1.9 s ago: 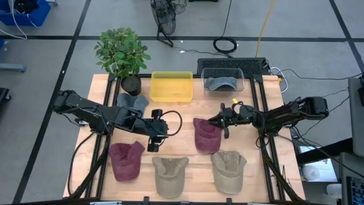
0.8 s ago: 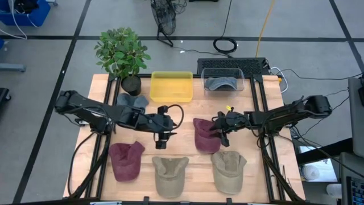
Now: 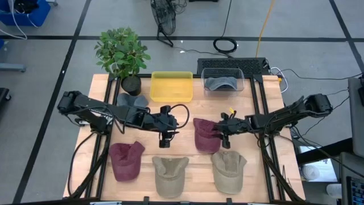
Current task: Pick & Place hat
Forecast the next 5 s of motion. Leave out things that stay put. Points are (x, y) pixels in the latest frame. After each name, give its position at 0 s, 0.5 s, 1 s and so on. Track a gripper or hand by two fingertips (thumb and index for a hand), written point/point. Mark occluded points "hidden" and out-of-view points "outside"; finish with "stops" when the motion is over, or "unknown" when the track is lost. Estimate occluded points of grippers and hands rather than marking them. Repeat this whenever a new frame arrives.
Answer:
maroon cap: (208, 135) (208, 136) (205, 132) (198, 129) (188, 131) (184, 135) (185, 138) (185, 136) stops
robot's left gripper: (179, 125)/(179, 132) (180, 125)/(180, 132) (180, 125)/(180, 132) (180, 125)/(180, 132) (179, 125)/(179, 132) (180, 126)/(180, 133) (183, 131)/(183, 137) (184, 133)/(182, 140) (184, 130)/(183, 137) (185, 125)/(185, 135) (185, 132)/(185, 135)
robot's right gripper: (211, 135)/(211, 130) (212, 135)/(212, 133) (209, 133)/(209, 133) (204, 128)/(204, 128) (191, 131)/(191, 131) (187, 135)/(187, 135) stops

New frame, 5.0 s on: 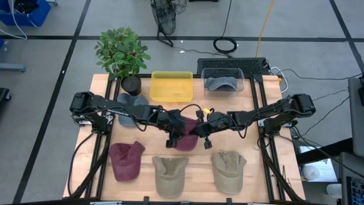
maroon cap: (185, 134) (185, 133) (180, 123) (176, 100) (175, 93) (174, 86) (174, 85) (173, 87) stops
human hand: outside outside outside outside outside (136, 203)/(142, 195) (139, 203)/(144, 196) (143, 203)/(147, 198) (147, 204)/(150, 199) outside outside
robot's left gripper: (185, 132)/(185, 135) (185, 133)/(185, 134) (180, 123)/(180, 124) (177, 101)/(177, 102) (175, 89)/(175, 89) (173, 84)/(173, 84) (173, 87)/(173, 87) (174, 85)/(174, 87) (173, 87)/(173, 89) (172, 106)/(173, 109) (166, 117)/(167, 119)
robot's right gripper: (188, 133)/(188, 133) (188, 132)/(188, 132) (188, 134)/(188, 130) (195, 147)/(194, 142) (199, 149)/(198, 144) stops

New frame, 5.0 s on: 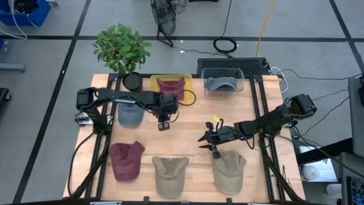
robot's left gripper: (166, 117)/(167, 119) (164, 110)/(165, 112) (164, 102)/(165, 104) (165, 108)/(166, 110) (167, 110)/(168, 113) (164, 134)/(164, 137) (145, 143)/(145, 146) (133, 149)/(135, 156) (126, 158)/(129, 165) stops
robot's right gripper: (198, 147)/(197, 142) (198, 147)/(197, 142) (198, 147)/(197, 142) (198, 147)/(197, 142) (198, 147)/(198, 142) (199, 147)/(198, 142) (199, 147)/(198, 142) (198, 145)/(197, 140) (195, 137)/(194, 132) stops

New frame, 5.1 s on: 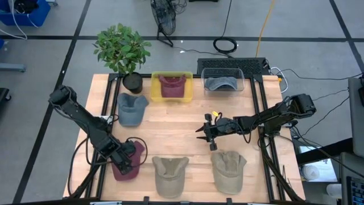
maroon cap: (126, 161) (126, 161) (126, 161) (133, 158) (148, 139) (160, 115) (167, 100) (170, 94) (171, 91) (171, 86) (171, 84)
robot's left gripper: (125, 158)/(128, 165) (125, 160)/(127, 163) (126, 161)/(126, 162) (132, 160)/(132, 160) (147, 137)/(147, 137) (160, 114)/(160, 114) (164, 100)/(164, 100) (169, 92)/(169, 92) (168, 92)/(168, 92) (171, 83)/(171, 83) (169, 81)/(169, 81)

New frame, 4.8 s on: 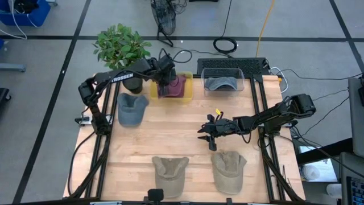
robot's left gripper: (168, 82)/(168, 82) (171, 78)/(171, 78) (171, 85)/(171, 85) (173, 83)/(173, 84) (174, 85)/(174, 85) (171, 80)/(172, 83) (170, 84)/(170, 88) (170, 89)/(171, 92) (169, 83)/(170, 86) (165, 80)/(166, 83) (149, 93)/(150, 97)

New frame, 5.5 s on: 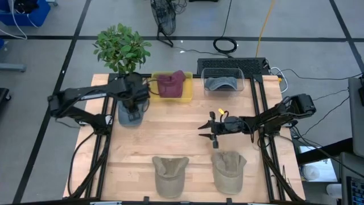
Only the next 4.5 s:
blue-grey cap: (132, 109) (132, 109) (132, 109) (132, 109) (132, 109) (132, 109) (131, 110) (132, 111) (136, 115) (140, 119)
robot's left gripper: (132, 107)/(133, 110) (131, 107)/(132, 110) (131, 110)/(133, 112) (131, 110)/(132, 113) (131, 107)/(133, 110) (132, 107)/(136, 113) (134, 108)/(136, 112) (133, 110)/(136, 114) (134, 113)/(134, 113) (140, 122)/(140, 122)

